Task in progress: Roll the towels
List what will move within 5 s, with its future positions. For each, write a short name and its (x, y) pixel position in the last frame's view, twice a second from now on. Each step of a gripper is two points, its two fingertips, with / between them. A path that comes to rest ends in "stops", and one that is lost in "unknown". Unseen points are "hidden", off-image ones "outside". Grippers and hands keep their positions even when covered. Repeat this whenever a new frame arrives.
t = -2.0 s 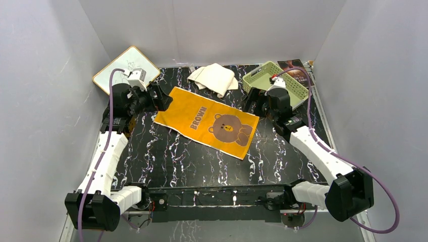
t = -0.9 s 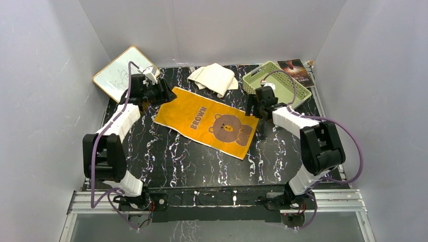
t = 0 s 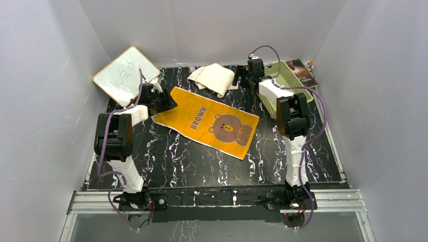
orange and brown bear towel: (207, 122) (203, 124) (201, 126) (197, 132) (197, 132) (196, 131) (197, 130) (201, 128) stops
robot's left gripper: (170, 106)/(177, 104) (163, 115)/(172, 112) (158, 127)/(168, 121) (150, 138)/(164, 129) (143, 106)/(160, 100) (136, 116)/(154, 112) (136, 116)/(153, 113) (141, 114)/(157, 111) (149, 110)/(161, 108) (149, 109)/(161, 109) (159, 108)/(159, 108)
robot's right gripper: (233, 83)/(247, 85) (229, 107)/(244, 107) (232, 126)/(247, 127) (230, 112)/(246, 113) (236, 108)/(248, 107) (239, 111)/(251, 109) (240, 108)/(248, 107) (245, 106)/(246, 106) stops

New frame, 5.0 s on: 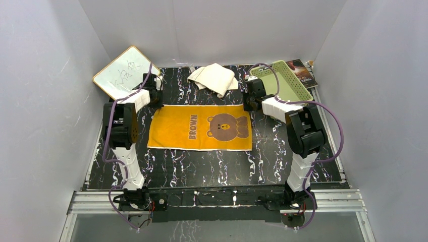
orange and brown bear towel: (201, 128) (199, 115) (202, 115) (204, 121) (202, 125) stops
robot's left gripper: (159, 108)/(159, 108) (150, 97)/(151, 97) (152, 104)/(153, 104) (154, 119)/(155, 119) (148, 124)/(152, 122) (138, 101)/(149, 97) (160, 126)/(164, 124) stops
robot's right gripper: (245, 107)/(246, 107) (245, 89)/(247, 89) (249, 99)/(250, 99) (253, 110)/(255, 111) (255, 120)/(266, 122) (252, 106)/(259, 106) (237, 120)/(240, 120) (246, 123)/(252, 123) (248, 125)/(252, 125) (249, 125)/(251, 125) (249, 116)/(251, 116)

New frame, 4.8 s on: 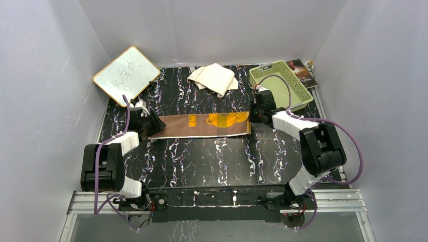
robot's left gripper: (159, 128)/(165, 125) (159, 128)/(165, 125) (159, 127)/(165, 124) (157, 125)/(166, 120) (156, 126)/(164, 122) (159, 129)/(163, 127) (168, 141)/(171, 139) (152, 142)/(164, 133) (160, 141)/(166, 136) (154, 131)/(163, 126) (168, 125)/(168, 125)
robot's right gripper: (249, 118)/(250, 119) (250, 113)/(252, 113) (250, 114)/(252, 114) (248, 109)/(258, 111) (234, 113)/(236, 113) (233, 117)/(234, 117) (233, 110)/(234, 110) (237, 108)/(239, 108) (239, 110)/(240, 110) (233, 108)/(234, 108) (195, 119)/(196, 118)

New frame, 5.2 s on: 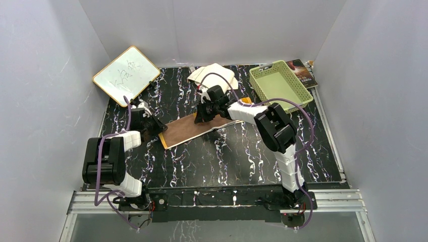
orange and brown bear towel: (207, 122) (207, 122) (207, 122) (207, 122) (207, 122) (209, 120) (205, 120) (198, 119) (191, 119) (198, 117) (197, 118)
robot's left gripper: (166, 127)/(167, 126) (163, 129)/(163, 128) (155, 133)/(155, 133) (156, 143)/(163, 137) (163, 139)/(168, 133) (169, 138)/(170, 136) (160, 135)/(161, 134) (143, 120)/(144, 119) (146, 115)/(147, 115) (179, 100)/(180, 100) (181, 105)/(182, 105)
robot's right gripper: (194, 122)/(196, 122) (199, 124)/(199, 123) (199, 124)/(200, 123) (197, 111)/(205, 109) (208, 106)/(217, 103) (210, 105)/(219, 103) (215, 106)/(224, 103) (218, 110)/(227, 108) (218, 111)/(228, 109) (225, 108)/(236, 107) (226, 108)/(237, 107)

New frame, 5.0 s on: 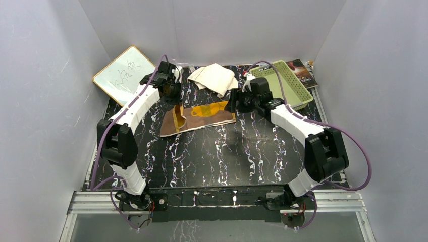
orange and brown bear towel: (197, 118) (193, 120) (189, 121) (186, 122) (188, 120) (191, 119) (191, 119) (190, 119) (188, 119) (189, 120) (193, 121)
robot's left gripper: (181, 105)/(182, 105) (139, 112)/(153, 109) (137, 121)/(154, 117) (159, 133)/(170, 127) (148, 135)/(158, 127) (139, 131)/(149, 126) (139, 134)/(147, 131) (143, 133)/(144, 133) (126, 127)/(127, 127) (147, 119)/(148, 119) (183, 117)/(184, 118)
robot's right gripper: (225, 109)/(236, 108) (220, 117)/(231, 116) (216, 111)/(227, 110) (222, 112)/(223, 112) (228, 112)/(229, 112) (230, 112)/(231, 112) (230, 112)/(231, 112) (230, 113)/(231, 113) (214, 118)/(223, 117) (222, 102)/(235, 101) (235, 102)/(249, 103)

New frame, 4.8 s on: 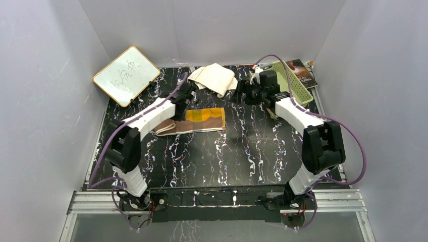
orange and brown bear towel: (191, 121) (196, 121) (200, 120) (201, 120) (201, 120) (201, 120) (201, 120) (201, 120) (201, 119) (202, 122) (208, 127)
robot's left gripper: (173, 118)/(174, 118) (194, 112)/(195, 113) (204, 114)/(205, 114) (208, 114)/(209, 115) (211, 116)/(212, 116) (210, 116)/(224, 121) (177, 108)/(188, 107) (179, 113)/(186, 112) (188, 114)/(188, 114) (187, 117)/(188, 117) (198, 140)/(198, 139)
robot's right gripper: (230, 100)/(244, 100) (238, 101)/(252, 103) (239, 102)/(253, 104) (239, 103)/(253, 104) (239, 103)/(253, 105) (238, 104)/(252, 106) (216, 113)/(228, 112) (217, 107)/(224, 106) (208, 110)/(210, 110) (218, 111)/(219, 111) (215, 106)/(216, 106)

